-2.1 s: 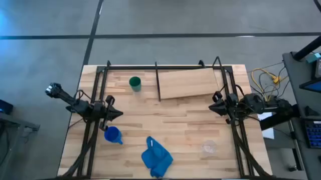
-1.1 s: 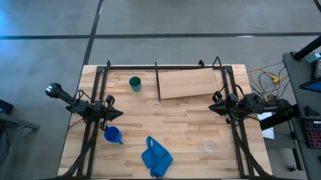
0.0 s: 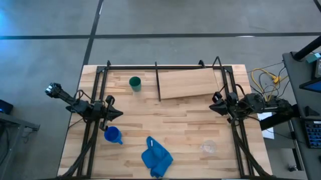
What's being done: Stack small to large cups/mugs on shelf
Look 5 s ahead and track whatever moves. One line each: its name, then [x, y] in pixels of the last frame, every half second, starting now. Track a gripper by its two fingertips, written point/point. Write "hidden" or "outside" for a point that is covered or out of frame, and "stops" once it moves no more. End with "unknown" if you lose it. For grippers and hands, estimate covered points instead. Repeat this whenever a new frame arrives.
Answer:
clear glass cup: [209, 147] [209, 147] [209, 147] [209, 147] [209, 147] [209, 147] [209, 147] [209, 147] [209, 147] [207, 143] [197, 122]
robot's left gripper: [124, 114]/[124, 114] [121, 109]/[121, 109] [114, 97]/[114, 97] [99, 81]/[99, 81] [98, 67]/[98, 67] [95, 65]/[95, 65] [91, 65]/[91, 65] stops
robot's right gripper: [210, 108]/[210, 107] [213, 96]/[213, 95] [201, 81]/[200, 80] [191, 87]/[192, 86] [197, 105]/[197, 105] [200, 131]/[201, 131] [208, 141]/[208, 139] [210, 142]/[211, 138] [211, 146]/[213, 142] [210, 145]/[212, 142] [209, 142]/[209, 141]

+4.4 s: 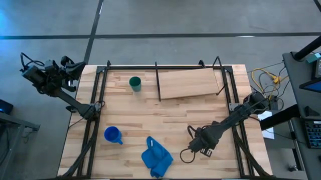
clear glass cup: [209, 147] [199, 126] [190, 104] [180, 83] [176, 82] [171, 81] [170, 82] stops
robot's left gripper: [90, 65]/[90, 65] [90, 65]/[90, 65] [90, 65]/[90, 65] [90, 65]/[90, 65] [90, 64]/[90, 64] [90, 65]/[90, 65] [92, 66]/[92, 66] [93, 67]/[93, 67] [93, 67]/[93, 67] [98, 67]/[98, 67] [114, 79]/[114, 79]
robot's right gripper: [212, 144]/[214, 140] [209, 143]/[210, 142] [195, 121]/[195, 121] [184, 80]/[184, 80] [173, 77]/[173, 77] [175, 77]/[175, 77] [174, 78]/[174, 78] [172, 78]/[172, 77] [169, 77]/[170, 76] [168, 73]/[169, 72] [169, 77]/[170, 76]

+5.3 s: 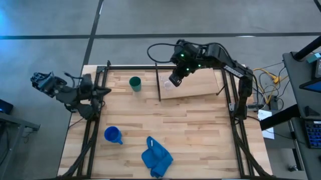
green cup: [135, 84] [135, 84] [135, 84] [135, 84] [135, 84] [135, 84] [135, 84] [135, 84] [135, 83] [133, 82] [131, 79]
robot's left gripper: [115, 92]/[115, 92] [113, 90]/[113, 90] [113, 87]/[114, 88] [119, 91]/[121, 94] [131, 88]/[133, 91] [137, 85]/[138, 88] [140, 81]/[141, 83] [139, 84]/[140, 85] [139, 82]/[139, 83] [138, 80]/[139, 83] [135, 78]/[136, 81]
robot's right gripper: [171, 77]/[171, 76] [169, 82]/[169, 81] [168, 88]/[168, 87] [167, 92]/[168, 91] [167, 95]/[168, 93] stops

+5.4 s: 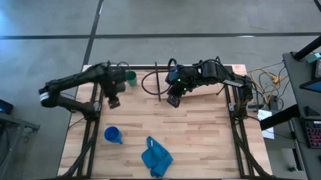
blue mug: [113, 135] [113, 135] [113, 135] [113, 135] [113, 135] [113, 135] [115, 135] [121, 135] [130, 134] [145, 126] [157, 111]
robot's left gripper: [115, 101]/[116, 104] [108, 120]/[110, 123] [115, 128]/[115, 131] [115, 123]/[115, 127] [116, 124]/[116, 128] [115, 123]/[115, 127] [116, 124]/[115, 128] [116, 126]/[116, 128] [132, 126]/[132, 126] [147, 120]/[147, 120] [155, 103]/[155, 103]
robot's right gripper: [168, 94]/[168, 92] [168, 92]/[169, 91] [168, 92]/[169, 91] [168, 92]/[169, 91] [168, 92]/[169, 91] [168, 92]/[169, 91] [168, 92]/[169, 91] [168, 92]/[169, 91] [168, 92]/[169, 91] [166, 102]/[167, 101] [171, 106]/[172, 105]

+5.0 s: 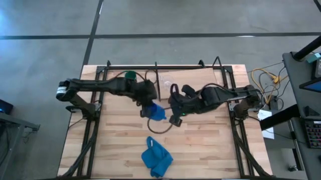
blue mug: [156, 112] [160, 103] [159, 103] [160, 101] [160, 100] [160, 100] [160, 99] [160, 97] [162, 96] [173, 88] [185, 82]
robot's left gripper: [154, 104]/[154, 104] [157, 95]/[157, 95] [157, 95]/[157, 95] [157, 94]/[157, 94] [156, 92]/[156, 92] [157, 91]/[157, 91] [157, 91]/[157, 91] [158, 90]/[158, 90] [158, 87]/[158, 89] [158, 77]/[160, 81] [158, 78]/[159, 81]
robot's right gripper: [171, 106]/[171, 104] [169, 108]/[170, 106] [168, 106]/[169, 105] [168, 105]/[169, 103] [171, 104]/[172, 102] [167, 101]/[168, 98] [166, 102]/[167, 98] [167, 97]/[168, 95] [169, 97]/[170, 96] [183, 83]/[184, 82] [191, 81]/[192, 81]

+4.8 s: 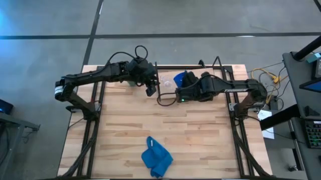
green cup: [131, 78] [131, 78] [131, 78] [131, 78] [131, 78] [131, 78] [131, 78] [131, 78] [131, 78] [131, 79] [143, 99]
robot's left gripper: [158, 78]/[160, 81] [158, 78]/[160, 81] [158, 78]/[160, 82] [158, 78]/[159, 81] [157, 78]/[159, 82] [157, 78]/[159, 82] [152, 77]/[154, 81] [136, 74]/[138, 77] [134, 76]/[136, 78] [135, 80]/[136, 81] [142, 102]/[142, 102]
robot's right gripper: [187, 81]/[189, 80] [193, 81]/[194, 81] [190, 85]/[191, 84] [192, 83]/[193, 82] [190, 83]/[193, 83] [190, 81]/[193, 81] [186, 85]/[189, 84] [180, 87]/[182, 86] [183, 83]/[185, 81] stops

